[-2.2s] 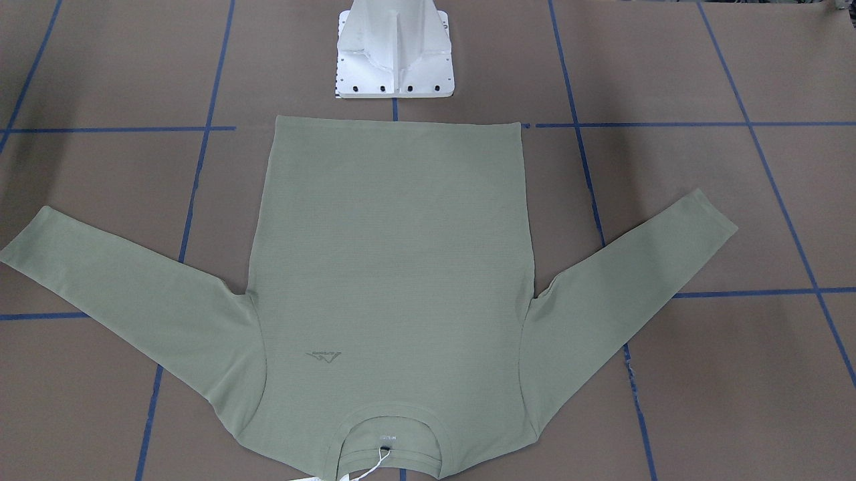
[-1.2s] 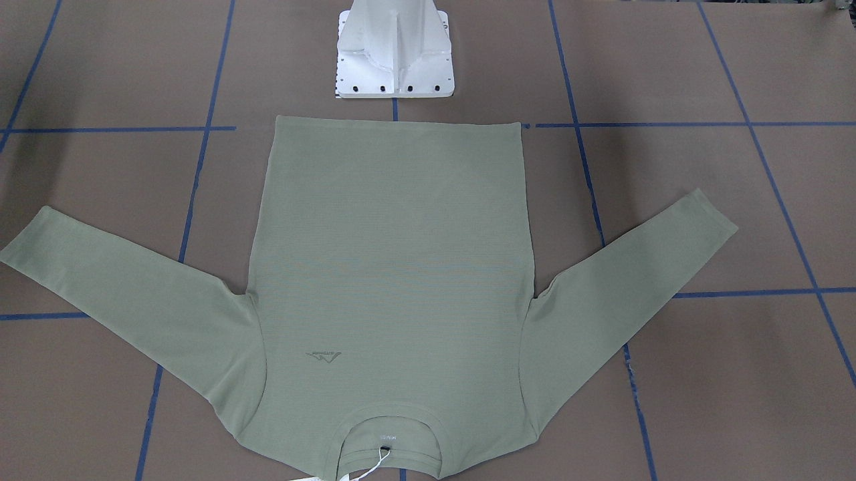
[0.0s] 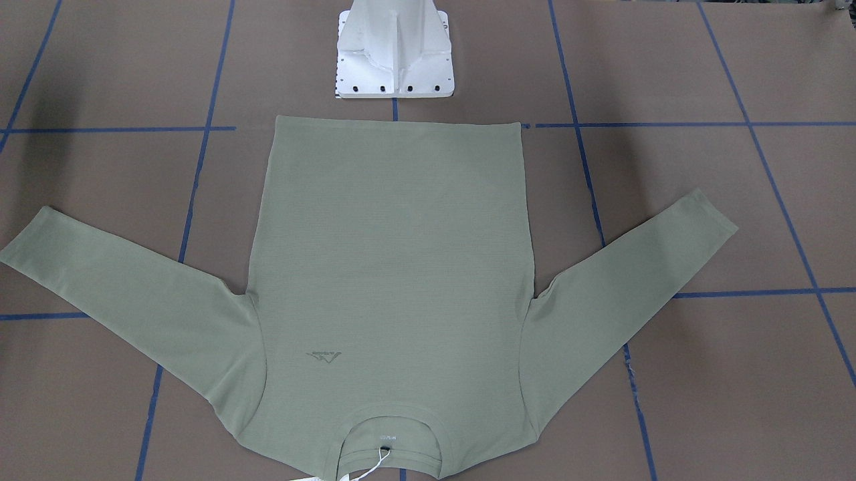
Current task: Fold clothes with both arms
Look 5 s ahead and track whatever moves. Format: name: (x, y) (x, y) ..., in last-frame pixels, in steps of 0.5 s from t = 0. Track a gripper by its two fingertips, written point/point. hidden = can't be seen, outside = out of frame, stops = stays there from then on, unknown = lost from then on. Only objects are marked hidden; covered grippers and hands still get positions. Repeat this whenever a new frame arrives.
robot's right gripper: outside (12, 233)/outside (22, 244)/outside (25, 254)/outside (26, 257)/outside (24, 260)/outside (17, 262)/(6, 263) (12, 261)/(12, 261) (23, 259)/outside stops

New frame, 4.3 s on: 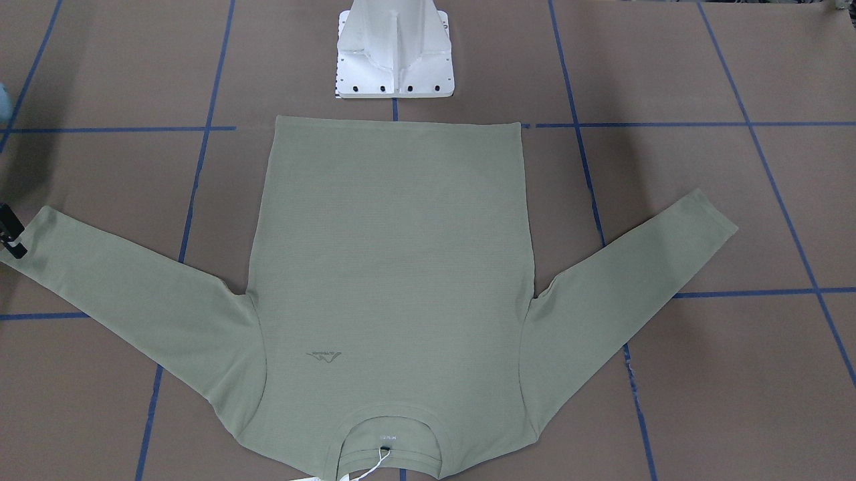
green long-sleeve shirt: (380, 303) (380, 303) (380, 303) (380, 303) (380, 303) (380, 303) (380, 303) (381, 303) (383, 303) (398, 302) (413, 300)
robot's right gripper: (23, 256)/outside (22, 258)/outside (21, 260)/outside (19, 260)/outside (19, 258)/outside (18, 259)/outside (15, 260)/outside (11, 262)/(7, 262) (25, 259)/(24, 259) (73, 250)/(71, 250) (263, 267)/(261, 267)

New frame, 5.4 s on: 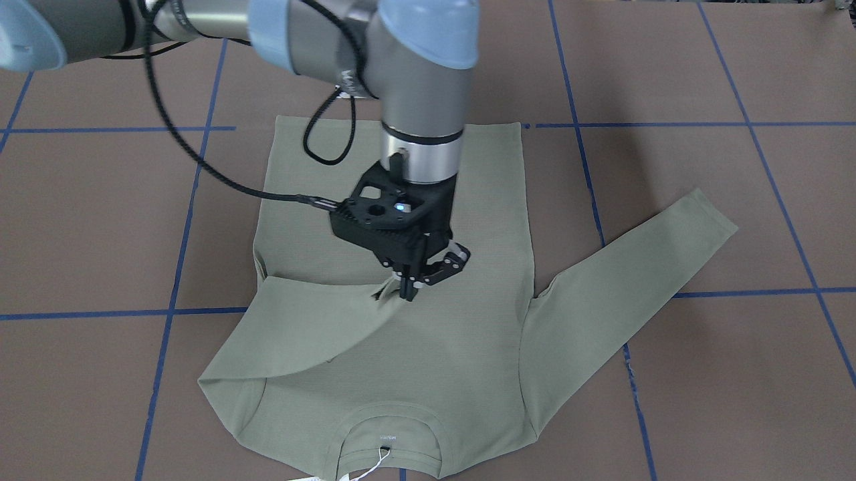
robot's left gripper: outside outside outside outside outside outside (827, 202)/(776, 180) (724, 206)/(681, 189) (706, 205)/(666, 191) (700, 207)/(672, 197) (692, 206)/(684, 203)
robot's right gripper: (407, 296)/(405, 296) (467, 288)/(465, 287) (500, 280)/(498, 280) (534, 303)/(488, 292) (492, 316)/(430, 298) (288, 295)/(216, 294) (53, 255)/outside outside outside stops

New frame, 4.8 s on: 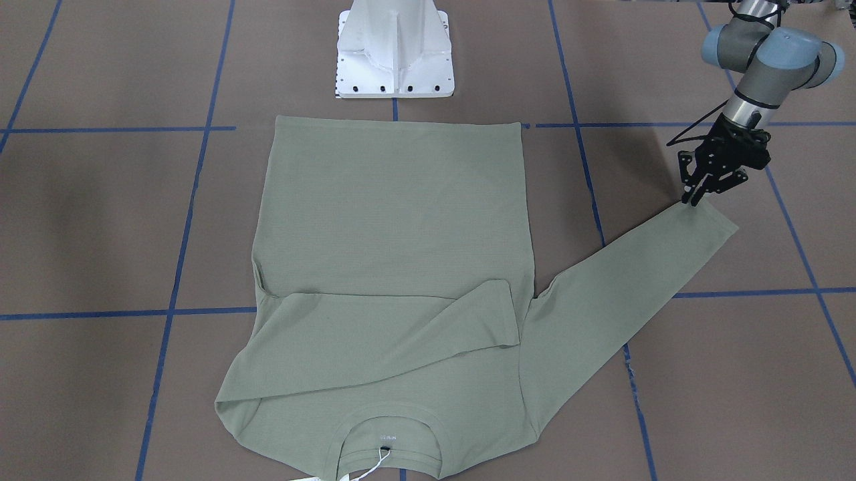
green long-sleeve shirt: (427, 299) (426, 299) (425, 299) (417, 302) (408, 301) (399, 300) (394, 299) stops
robot's left gripper: (691, 206)/(682, 202) (692, 206)/(685, 204) (686, 209)/(685, 209) (639, 238)/(638, 237) (537, 279)/(536, 278) (403, 319)/(402, 319) (318, 276)/(317, 276) (299, 260)/(297, 259) (330, 261)/(301, 251) (453, 259)/(400, 239) (593, 238)/(540, 213)
robot's right gripper: outside outside outside outside outside outside outside outside outside (56, 248)/outside (247, 261)/(185, 264)

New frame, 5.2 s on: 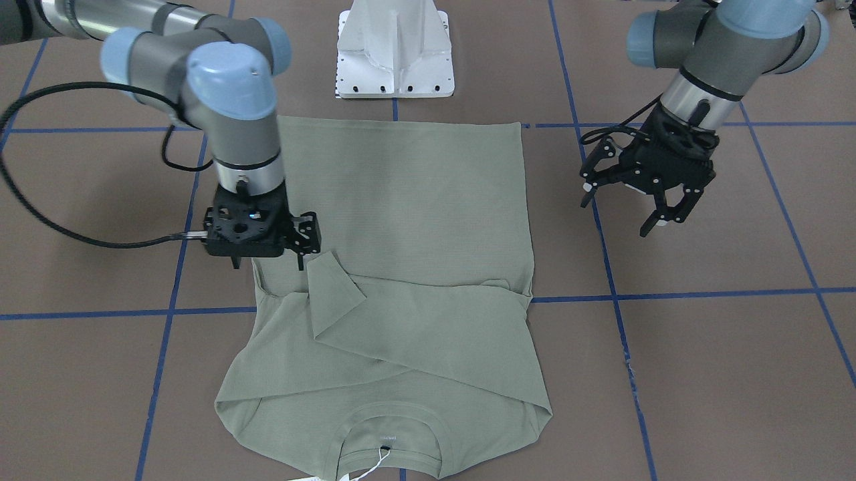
robot's left gripper: (639, 233)/(586, 206) (667, 228)/(615, 201) stops
robot's right gripper: (300, 267)/(242, 266) (368, 287)/(322, 282) (379, 293)/(343, 289) (376, 297)/(343, 293) (373, 298)/(345, 295) (367, 298)/(341, 296) (354, 299)/(353, 299) (344, 299)/(343, 299) (283, 305)/(282, 305) (265, 313)/(264, 313) (282, 323)/(256, 325)

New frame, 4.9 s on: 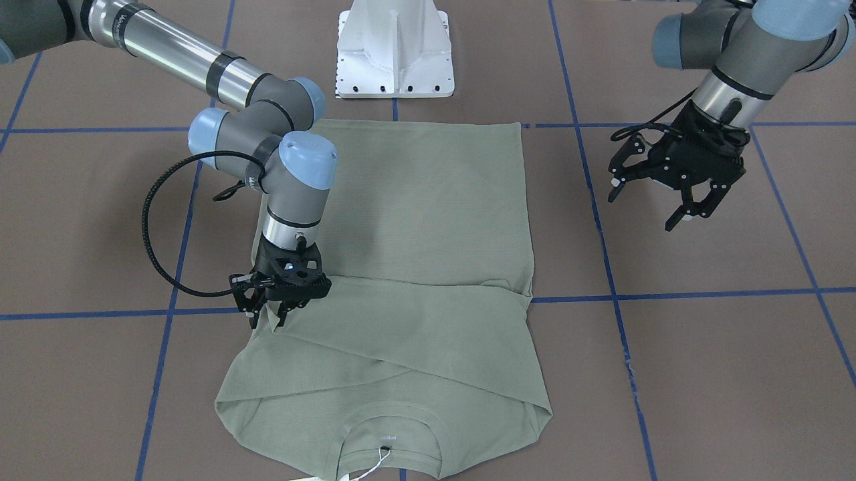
robot's left gripper: (664, 227)/(612, 201) (659, 224)/(606, 198) (633, 212)/(583, 192) (563, 163)/(522, 151) (523, 128)/(498, 126) (525, 135)/(503, 136) (520, 128)/(498, 129) (523, 128)/(500, 128) (521, 128)/(500, 128) (517, 129)/(502, 130) (510, 130)/(508, 130)
robot's right gripper: (278, 323)/(255, 325) (308, 299)/(254, 304) (281, 230)/(227, 228) (281, 169)/(241, 169) (276, 144)/(246, 141) (284, 130)/(253, 127) (288, 125)/(256, 122) stops

